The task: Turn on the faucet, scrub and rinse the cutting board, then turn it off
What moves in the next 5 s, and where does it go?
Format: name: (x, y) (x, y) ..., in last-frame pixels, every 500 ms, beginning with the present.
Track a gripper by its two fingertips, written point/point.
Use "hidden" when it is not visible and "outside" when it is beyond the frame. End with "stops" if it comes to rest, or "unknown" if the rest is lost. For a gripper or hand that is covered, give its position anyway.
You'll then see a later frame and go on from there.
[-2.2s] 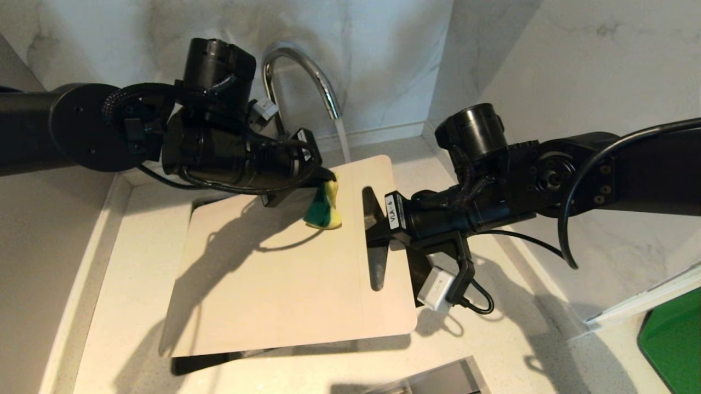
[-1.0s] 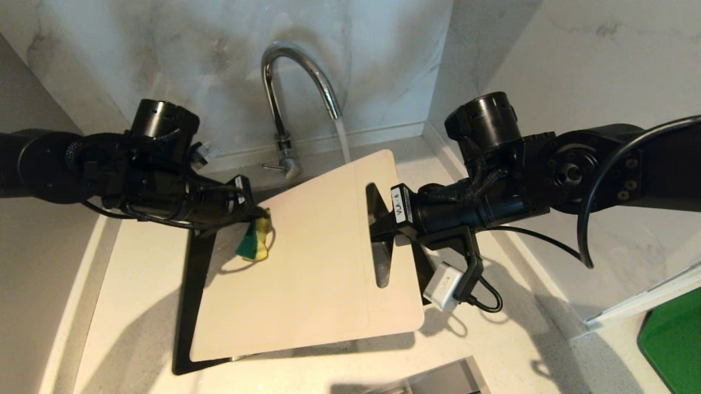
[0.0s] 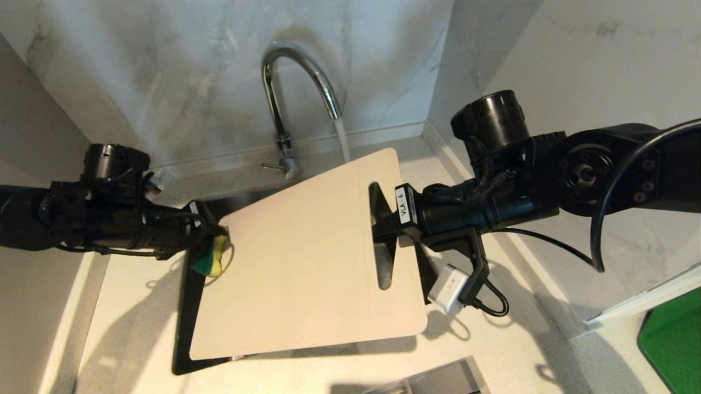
beige cutting board: (314, 262) (302, 255) (299, 248) (310, 253) (317, 249) (314, 246) (308, 244) (304, 242) (306, 239) (314, 237) (323, 235)
yellow and green sponge: (211, 254) (260, 233) (303, 239) (300, 262) (256, 276) (220, 282) (202, 280) (245, 261) (296, 251) (296, 267) (295, 283)
robot's left gripper: (221, 236)/(222, 235) (271, 214)/(272, 213) (328, 211)/(330, 210) (307, 242)/(309, 242) (261, 256)/(262, 255) (224, 266)/(225, 265) (202, 267)/(203, 266) (249, 235)/(250, 234) (330, 231)/(331, 230) (338, 253)/(339, 252) (318, 266)/(319, 266)
robot's right gripper: (365, 239)/(362, 238) (363, 222)/(360, 220) (365, 231)/(362, 229) (369, 231)/(366, 229) (370, 228)/(367, 226) (370, 226)/(367, 224) (370, 225)/(367, 223) (372, 220)/(369, 218) (375, 228)/(373, 225) (378, 219)/(375, 216) (378, 219)/(375, 216)

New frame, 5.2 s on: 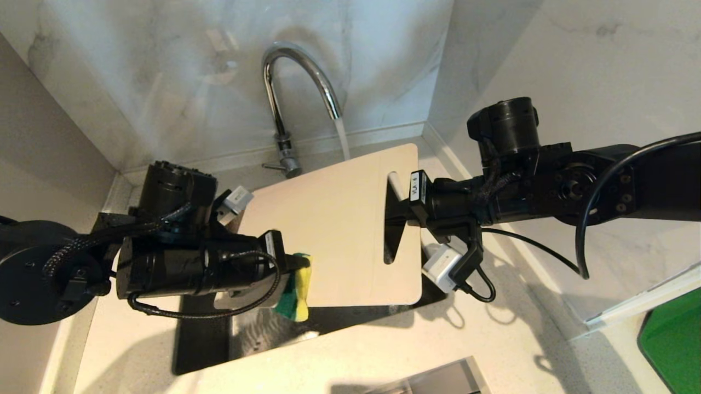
beige cutting board: (326, 234) (330, 235) (327, 236) (322, 236) (318, 237) (321, 241) (327, 245) (344, 233) (340, 222) (341, 217) (339, 216)
yellow and green sponge: (295, 289) (259, 293) (233, 299) (208, 296) (184, 285) (165, 248) (147, 208) (158, 172) (168, 172) (175, 177) (178, 179)
robot's left gripper: (301, 268)/(303, 268) (262, 274)/(263, 274) (234, 284)/(235, 284) (203, 289)/(204, 288) (197, 267)/(198, 266) (174, 240)/(175, 239) (154, 190)/(155, 189) (169, 150)/(170, 149) (177, 151)/(178, 150) (184, 155)/(184, 154) (188, 158)/(188, 157)
robot's right gripper: (377, 220)/(375, 217) (378, 223)/(376, 220) (379, 222)/(376, 219) (379, 222)/(376, 219) (379, 225)/(376, 222) (381, 228)/(379, 225) (392, 237)/(390, 235) (399, 222)/(396, 220) (387, 209)/(384, 207) (384, 207)/(382, 206) (383, 203)/(380, 202)

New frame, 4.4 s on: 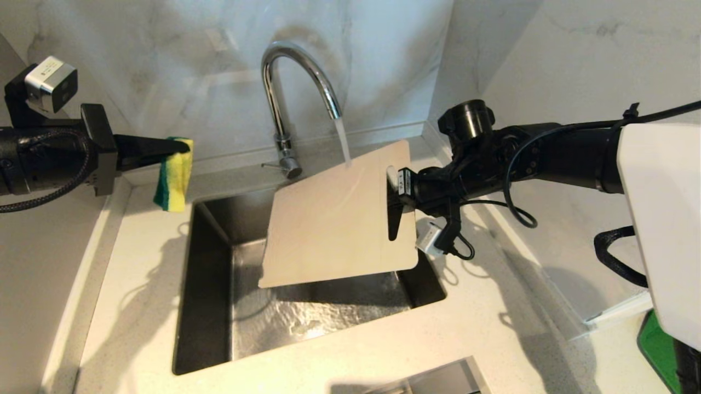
beige cutting board: (342, 218) (340, 216) (337, 215) (330, 222) (323, 227) (315, 235) (321, 238) (326, 240) stops
yellow and green sponge: (174, 176) (177, 179) (184, 183) (208, 197) (246, 187) (295, 192) (304, 205) (286, 223) (259, 242) (246, 249) (248, 241)
robot's left gripper: (183, 154)/(184, 153) (187, 157)/(188, 156) (190, 160)/(191, 159) (217, 175)/(218, 174) (256, 164)/(257, 163) (306, 170)/(307, 169) (316, 184)/(317, 183) (294, 207)/(295, 206) (265, 226)/(265, 225) (250, 239)/(251, 239) (247, 228)/(248, 227)
robot's right gripper: (385, 207)/(382, 206) (383, 203)/(380, 202) (382, 205)/(379, 203) (376, 206)/(373, 205) (377, 211)/(374, 209) (370, 216)/(367, 215) stops

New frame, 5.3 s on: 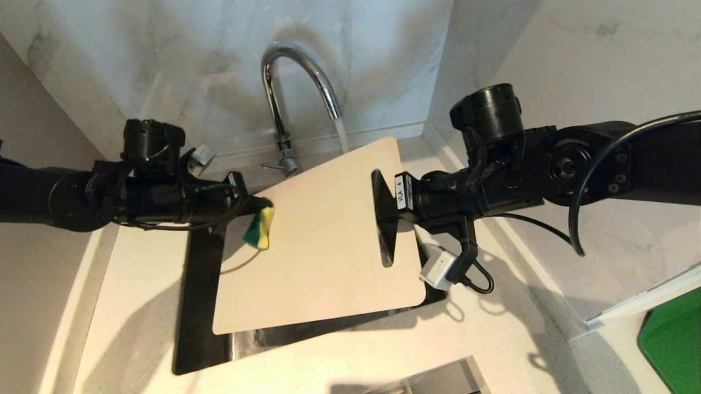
yellow and green sponge: (261, 225) (311, 177) (330, 189) (300, 209) (258, 223) (233, 227) (255, 222) (320, 221) (311, 235) (271, 250) (243, 257)
robot's left gripper: (266, 207)/(267, 206) (320, 156)/(320, 154) (335, 170)/(336, 169) (298, 195)/(298, 194) (253, 212)/(254, 211) (229, 215)/(230, 214) (260, 202)/(261, 201) (337, 198)/(338, 197) (325, 218)/(326, 218) (274, 231)/(274, 231) (239, 249)/(240, 249)

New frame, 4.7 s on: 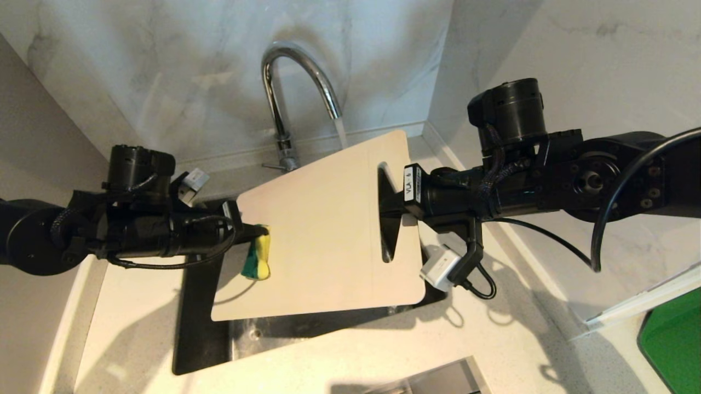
beige cutting board: (323, 233) (321, 233) (318, 232) (316, 229) (315, 226) (321, 224) (327, 223) (324, 222) (320, 221) (317, 222) (318, 200)
yellow and green sponge: (257, 254) (235, 259) (223, 263) (274, 255) (318, 253) (308, 276) (277, 280) (237, 284) (204, 288) (188, 271) (181, 232)
robot's left gripper: (262, 237)/(263, 236) (227, 253)/(228, 252) (233, 244)/(234, 243) (304, 217)/(305, 216) (332, 227)/(333, 226) (323, 251)/(324, 250) (288, 261)/(289, 261) (240, 264)/(240, 263) (210, 271)/(211, 270) (194, 251)/(194, 250) (177, 181)/(177, 179)
robot's right gripper: (374, 212)/(371, 210) (374, 212)/(371, 210) (374, 211)/(371, 209) (374, 209)/(371, 207) (378, 208)/(375, 206) (378, 208)/(375, 206) (377, 205)/(374, 203) (377, 205)/(374, 202) (377, 204)/(374, 201) (378, 206)/(375, 204) (384, 198)/(381, 196)

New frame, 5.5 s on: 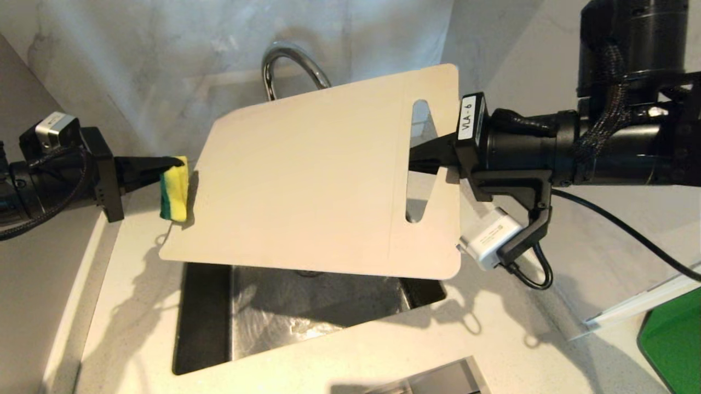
beige cutting board: (319, 176) (355, 150) (375, 158) (395, 161) (451, 122) (498, 70) (511, 36) (511, 33) (487, 60) (468, 120) (474, 171)
yellow and green sponge: (174, 189) (181, 192) (177, 190) (161, 177) (157, 175) (160, 177) (162, 179) (165, 181) stops
robot's left gripper: (178, 170)/(178, 169) (184, 174)/(184, 173) (181, 171)/(181, 170) (161, 156)/(161, 155) (159, 155)/(159, 153) (164, 160)/(164, 158) (164, 161)/(164, 159) (168, 164)/(168, 162) stops
robot's right gripper: (401, 163)/(399, 159) (436, 136)/(434, 131) (459, 148)/(456, 143) (470, 157)/(468, 152) (544, 134)/(542, 128) (579, 93)/(581, 85) (582, 84)/(586, 75) (569, 74)/(573, 65) (553, 106)/(557, 98) (523, 164)/(525, 157) (517, 237)/(518, 231)

